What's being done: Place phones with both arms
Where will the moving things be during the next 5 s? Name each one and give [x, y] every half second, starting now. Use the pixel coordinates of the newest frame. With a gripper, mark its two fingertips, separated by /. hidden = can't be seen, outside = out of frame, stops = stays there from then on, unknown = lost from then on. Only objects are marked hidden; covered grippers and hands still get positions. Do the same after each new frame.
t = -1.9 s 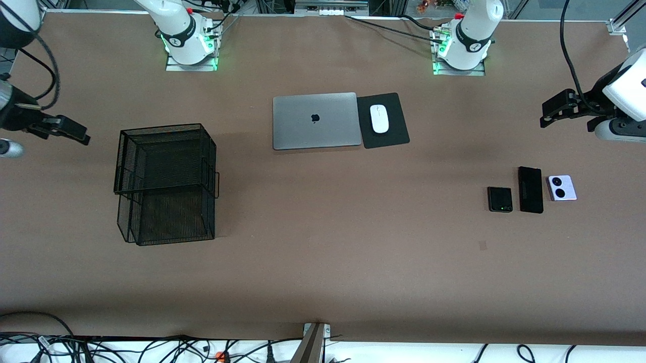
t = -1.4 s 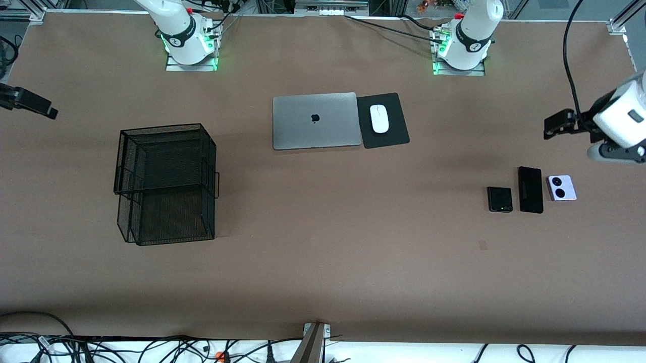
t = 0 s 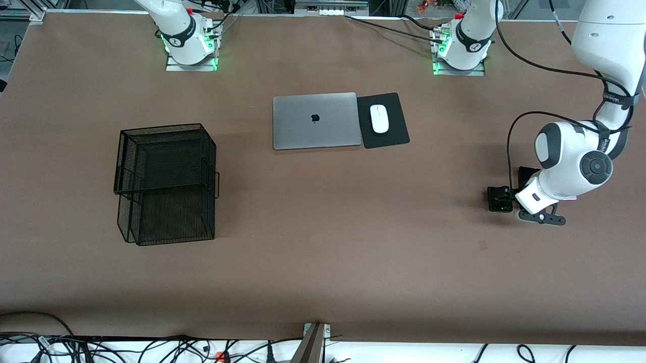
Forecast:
small black folded phone: [500, 200] [500, 200] [500, 200] [502, 201] [504, 202] [497, 202] [433, 200] hidden hidden hidden [319, 195]
right gripper: [500, 208]/[500, 191] [495, 207]/[494, 192] [492, 207]/[490, 193] [494, 208]/[492, 194] [496, 210]/[495, 195] [488, 210]/[487, 196] [414, 206]/[415, 192] [340, 196]/[341, 183] [314, 194]/[315, 181] [317, 199]/[317, 183] [328, 203]/[328, 185]

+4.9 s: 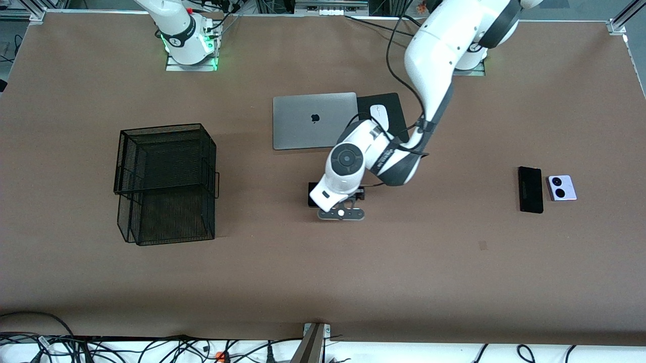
right gripper: [319, 203]/[319, 185] [399, 202]/[398, 186] [478, 197]/[476, 185] [542, 196]/[541, 182] [538, 196]/[537, 182] [533, 197]/[532, 182] [529, 198]/[528, 183] [530, 198]/[529, 183] [532, 199]/[531, 184] [536, 199]/[535, 184] [539, 198]/[539, 184]

